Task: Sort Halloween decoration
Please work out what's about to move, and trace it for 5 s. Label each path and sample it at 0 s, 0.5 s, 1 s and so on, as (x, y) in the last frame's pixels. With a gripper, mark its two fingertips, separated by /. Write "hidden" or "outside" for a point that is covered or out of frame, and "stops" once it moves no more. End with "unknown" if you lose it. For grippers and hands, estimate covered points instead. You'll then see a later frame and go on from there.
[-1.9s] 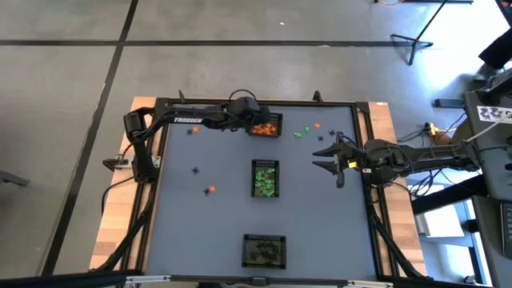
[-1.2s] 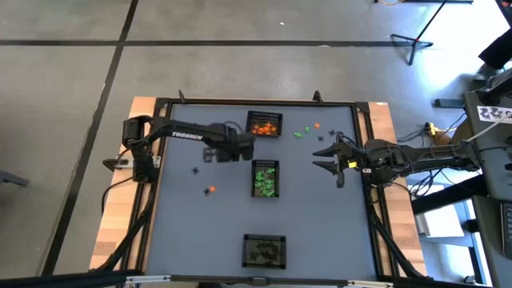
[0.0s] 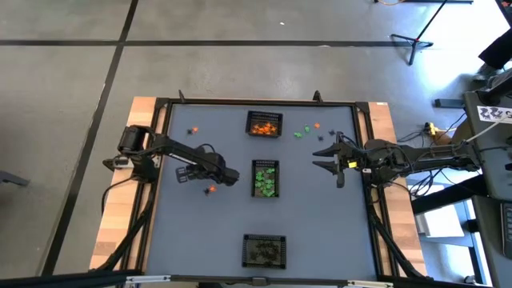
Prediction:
robot's left gripper: (193, 170)/(199, 169) (192, 173)/(199, 171) (196, 173)/(199, 172) (201, 178)/(201, 178) (220, 184)/(220, 184) (218, 184)/(218, 184) (217, 182)/(219, 181) (214, 183)/(221, 183) (213, 184)/(220, 183) (215, 184)/(218, 184) (218, 186)/(218, 186)

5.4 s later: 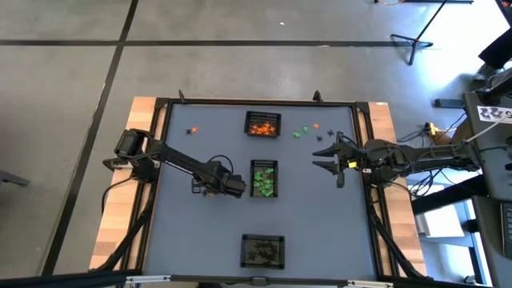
robot's left gripper: (219, 187)/(219, 187) (225, 189)/(225, 189) (239, 202)/(239, 202) (252, 222)/(252, 222) (256, 247)/(256, 247) (259, 248)/(260, 249) (246, 237)/(252, 238) (215, 211)/(222, 212) (202, 194)/(210, 194) (202, 197)/(210, 196) (208, 196)/(208, 196)

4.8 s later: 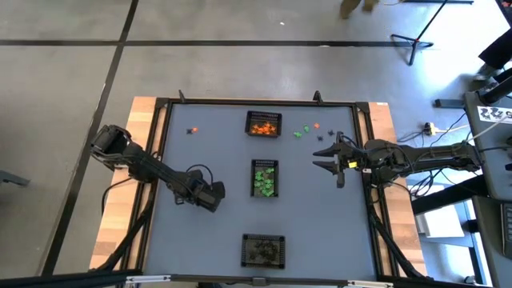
robot's left gripper: (205, 196)/(208, 195) (211, 199)/(211, 199) (235, 218)/(235, 218) (251, 245)/(251, 245) (250, 247)/(250, 247) (248, 245)/(248, 245) (247, 244)/(249, 246) (237, 232)/(243, 235) (217, 206)/(225, 208) (213, 195)/(226, 196) (212, 197)/(225, 196)

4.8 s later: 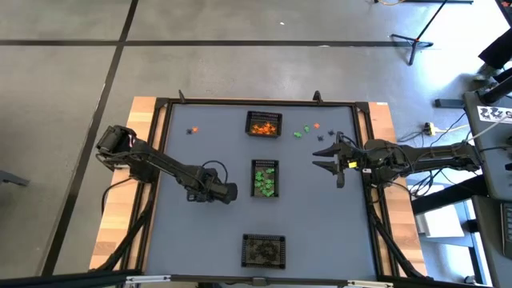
orange toy pumpkin: hidden hidden hidden hidden hidden (254, 223) (260, 231) (258, 231) hidden (242, 230) (242, 230)
robot's left gripper: (213, 198)/(225, 198) (212, 198)/(223, 197) (214, 198)/(219, 197) (218, 199)/(218, 199) (229, 210)/(229, 210) (250, 228)/(250, 228) (258, 238)/(258, 238) (255, 239)/(256, 239) (247, 239)/(254, 241) (236, 230)/(247, 230) (233, 229)/(244, 228)

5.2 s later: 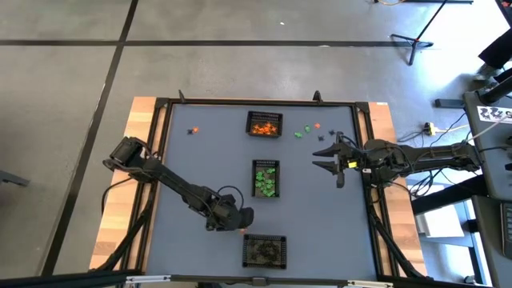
orange toy pumpkin: (242, 230) (242, 230) (243, 230) (244, 229) hidden hidden (258, 169) (257, 136) (261, 120) (263, 128) (263, 128)
robot's left gripper: (235, 229)/(246, 228) (236, 230)/(246, 229) (239, 229)/(243, 229) (241, 228)/(241, 228) (244, 223)/(244, 223) (249, 206)/(249, 206) (256, 174)/(256, 174) (256, 133)/(256, 133) (259, 112)/(259, 112) (256, 118)/(262, 117) (234, 117)/(241, 117)

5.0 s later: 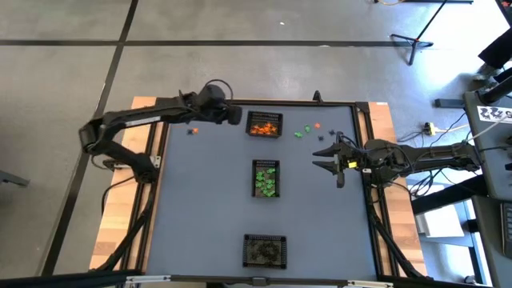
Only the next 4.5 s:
green toy decoration: (298, 134) (298, 134) (298, 134) (298, 134) (298, 134) (298, 134) hidden (278, 182) (278, 225) (272, 249)
robot's left gripper: (234, 117)/(241, 117) (214, 139)/(221, 141) (213, 147)/(220, 150) stops
robot's right gripper: (313, 162)/(313, 155) (313, 162)/(313, 154) (311, 148)/(314, 141) (310, 139)/(313, 133) (301, 133)/(304, 128) (297, 138)/(300, 133) (301, 135)/(301, 134) (285, 166)/(285, 165) (280, 227)/(280, 225) (273, 252)/(272, 251)

